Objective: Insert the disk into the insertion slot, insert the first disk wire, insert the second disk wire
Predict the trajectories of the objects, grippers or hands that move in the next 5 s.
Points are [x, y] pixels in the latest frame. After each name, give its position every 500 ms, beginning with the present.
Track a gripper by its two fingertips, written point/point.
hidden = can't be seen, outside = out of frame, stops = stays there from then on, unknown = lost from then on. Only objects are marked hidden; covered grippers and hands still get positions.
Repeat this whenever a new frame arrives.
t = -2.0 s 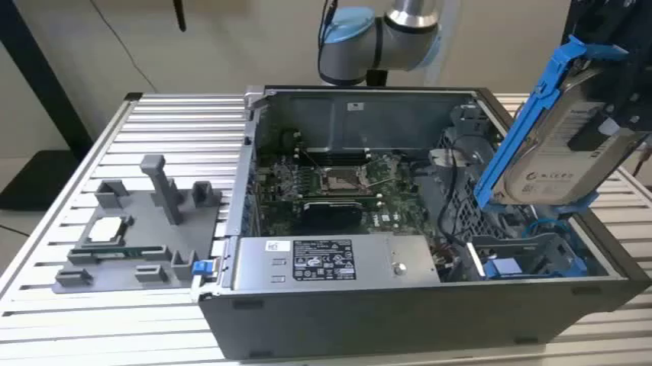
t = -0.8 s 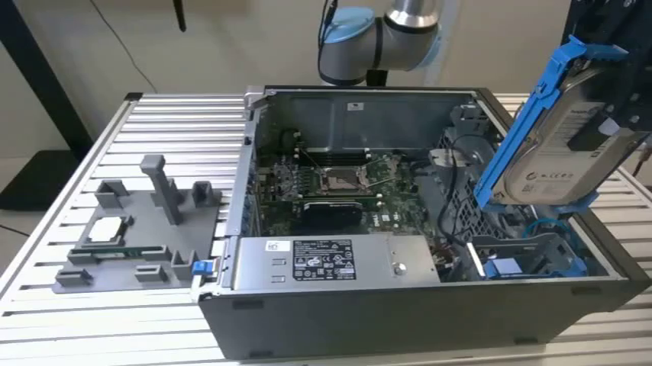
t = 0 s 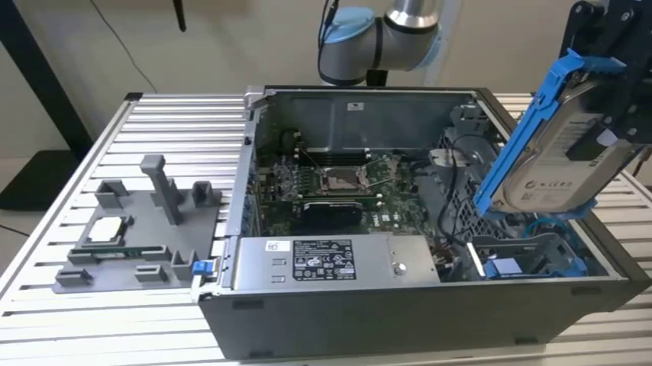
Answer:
hard disk in blue caddy: [574, 140] [577, 151] [580, 162] [580, 168] [576, 174] [571, 182] [567, 187] [565, 191] [562, 195] [558, 200] [554, 205]
gripper: [571, 148]/[571, 148] [576, 161]/[576, 161] [580, 170]/[580, 170] [580, 172]/[580, 172] [576, 178]/[576, 178] [570, 184]/[570, 184] [566, 187]/[566, 187] [565, 190]/[565, 190] [564, 193]/[564, 193] [563, 196]/[563, 196] [559, 201]/[559, 201]

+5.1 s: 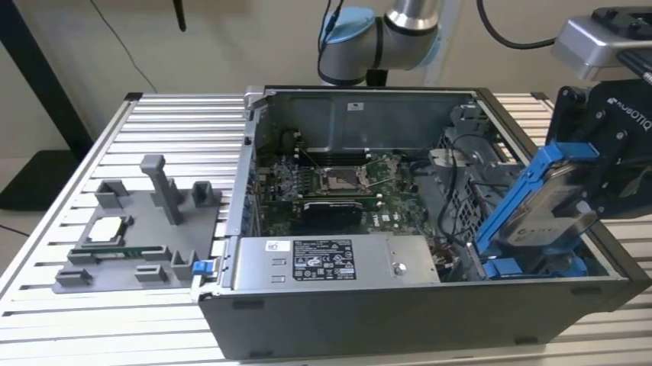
hard disk in blue caddy: [553, 206] [549, 211] [543, 217] [539, 222] [535, 226] [529, 234] [504, 267] [499, 273] stops
gripper: [559, 202]/[559, 202] [556, 207]/[556, 207] [552, 212]/[552, 212] [546, 218]/[546, 218] [542, 223]/[542, 223] [541, 223]/[541, 223] [528, 186]/[571, 252] [530, 183]/[573, 249] [538, 169]/[585, 235] [534, 165]/[580, 231] [526, 159]/[570, 222]

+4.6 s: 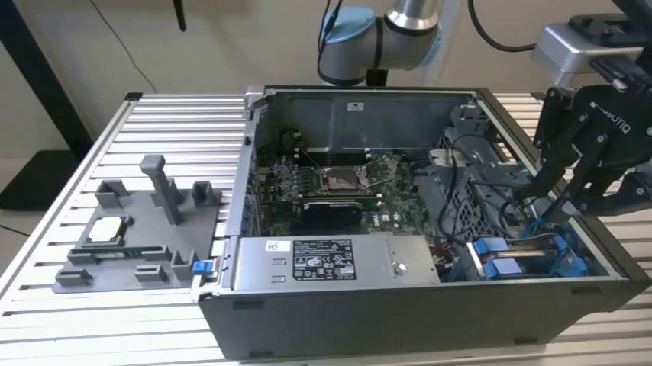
gripper: [532, 164]/[577, 230] [526, 158]/[569, 220] [526, 155]/[569, 217] [523, 155]/[565, 215] [518, 155]/[558, 214] [514, 157]/[554, 216] [514, 158]/[553, 217] [513, 160]/[552, 219] [513, 161]/[552, 220] [514, 161]/[552, 220] [527, 196]/[527, 196]

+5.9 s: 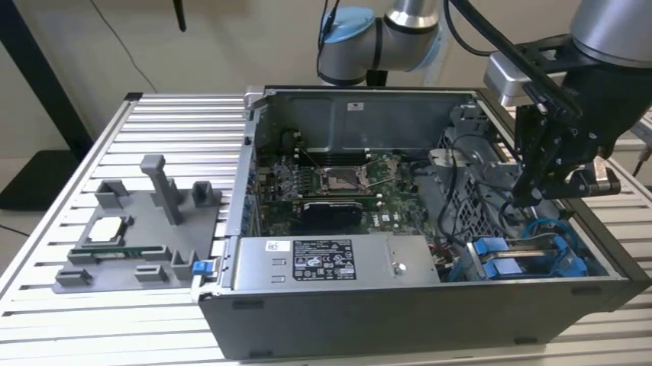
black disk cable: [498, 189] [499, 190] [501, 191] [502, 191] [503, 192] [505, 193] [507, 193] [509, 194] stops
gripper: [527, 196]/[527, 196] [527, 196]/[527, 196] [530, 198]/[530, 198] [536, 204]/[536, 204] [536, 207]/[536, 207] [541, 209]/[541, 209] [542, 211]/[542, 211] [545, 213]/[545, 213] [544, 216]/[544, 216] [546, 217]/[546, 217] [546, 221]/[546, 221]

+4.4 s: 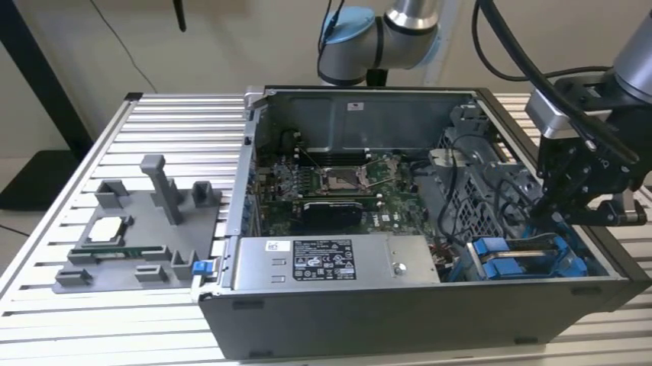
gripper: [546, 217]/[546, 217] [546, 220]/[546, 220] [544, 224]/[544, 224] [544, 227]/[544, 227] stops

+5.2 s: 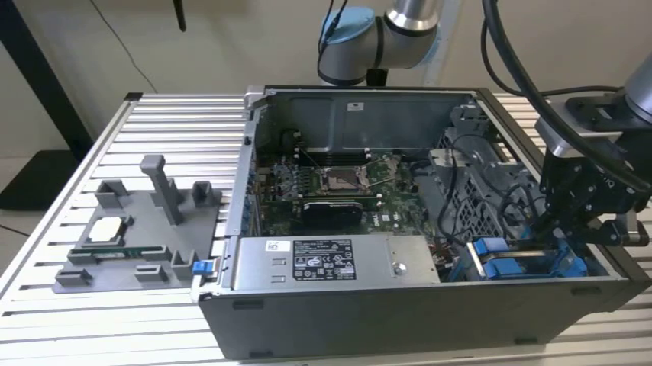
gripper: [547, 232]/[547, 232] [546, 232]/[546, 232] [546, 232]/[546, 232] [546, 233]/[546, 233] [543, 236]/[543, 236] [533, 199]/[569, 261] [542, 187]/[581, 250] [545, 179]/[585, 242] [546, 172]/[586, 234] [550, 170]/[591, 231] [560, 169]/[603, 230]

